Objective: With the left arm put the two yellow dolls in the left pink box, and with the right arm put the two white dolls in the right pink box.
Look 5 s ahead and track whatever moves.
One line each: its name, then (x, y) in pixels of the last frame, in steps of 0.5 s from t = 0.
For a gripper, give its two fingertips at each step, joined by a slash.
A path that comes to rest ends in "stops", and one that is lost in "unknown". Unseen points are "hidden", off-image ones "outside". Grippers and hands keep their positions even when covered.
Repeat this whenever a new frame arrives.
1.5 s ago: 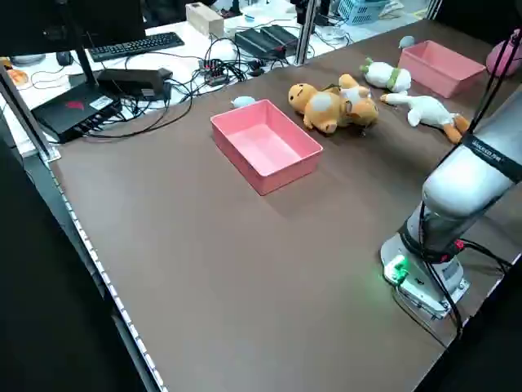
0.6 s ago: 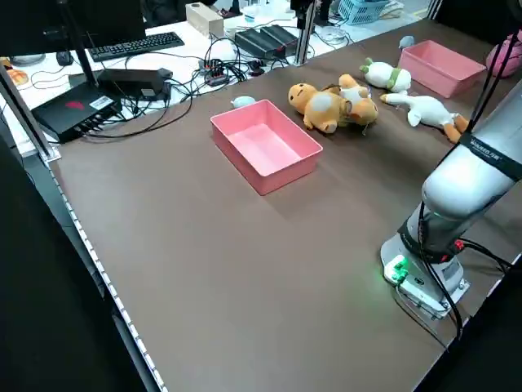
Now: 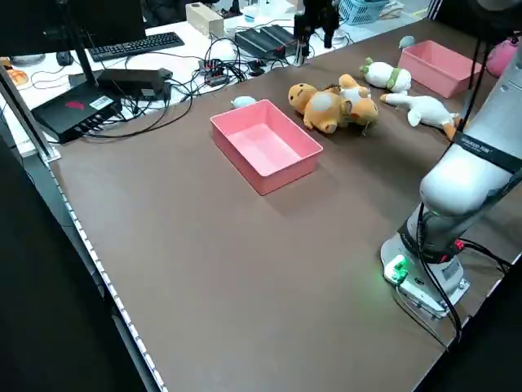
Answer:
orange and white plush doll: (356, 102) (356, 102) (356, 102) (356, 102) (356, 102) (356, 102) (356, 99) (349, 99) (326, 105) (303, 111) (290, 121)
yellow plush doll: (317, 106) (317, 106) (317, 106) (317, 106) (317, 106) (317, 106) (317, 107) (319, 109) (323, 114) (327, 118) (328, 119)
white and green plush doll: (387, 76) (387, 76) (387, 76) (387, 76) (387, 76) (389, 72) (403, 48) (416, 36) (428, 45) (440, 54) hidden
left gripper: (304, 56)/(328, 47) (315, 66)/(335, 56) (326, 76)/(342, 65) (335, 83)/(348, 71) (340, 86)/(351, 75) (344, 87)/(353, 78) (344, 83)/(349, 78) (335, 82)/(339, 79) (310, 87)/(314, 85) (286, 91)/(290, 90) (270, 99)/(277, 96)
right gripper: outside outside outside (396, 64)/(408, 58) (391, 71)/(401, 65) (389, 71)/(397, 66) (402, 44)/(408, 41) (410, 27)/(415, 24) outside outside outside

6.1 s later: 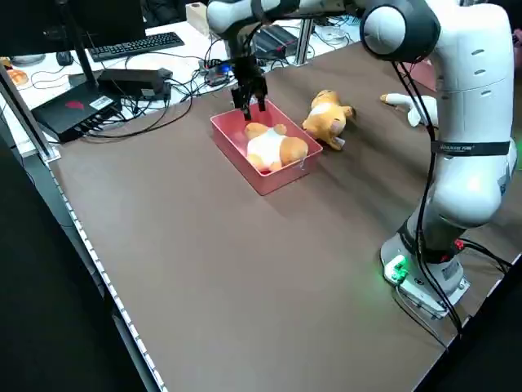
yellow plush doll: (328, 119) (328, 119) (328, 119) (328, 119) (328, 119) (328, 119) (326, 120) (315, 117) (303, 113) (290, 109) (273, 112)
left gripper: (248, 119)/(263, 110) (270, 108)/(287, 99) (292, 97)/(310, 89) (313, 87)/(333, 79) (316, 95)/(335, 87) (319, 102)/(337, 96) (320, 101)/(326, 98) (313, 94)/(317, 91) (303, 86)/(308, 84) (294, 78)/(299, 76) (283, 86)/(288, 85)

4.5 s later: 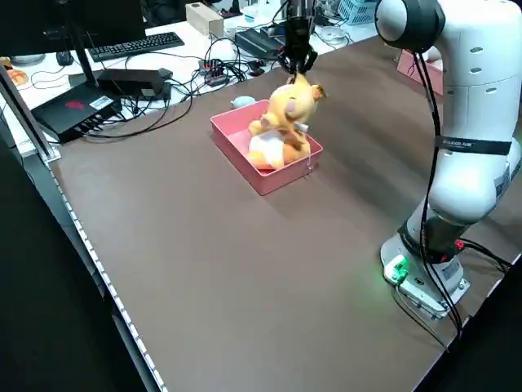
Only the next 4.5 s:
orange and white plush doll: (277, 145) (272, 145) (268, 145) (267, 143) stops
yellow plush doll: (290, 109) (272, 112) (255, 115) (257, 122) (262, 130) (264, 134) stops
left gripper: (294, 78)/(299, 76) (282, 87)/(287, 86) (270, 96)/(276, 95) (263, 96)/(277, 96) (257, 95)/(280, 96) (258, 77)/(286, 79) (267, 44)/(296, 45) (279, 42)/(306, 40) (291, 40)/(316, 34) (301, 38)/(325, 30)

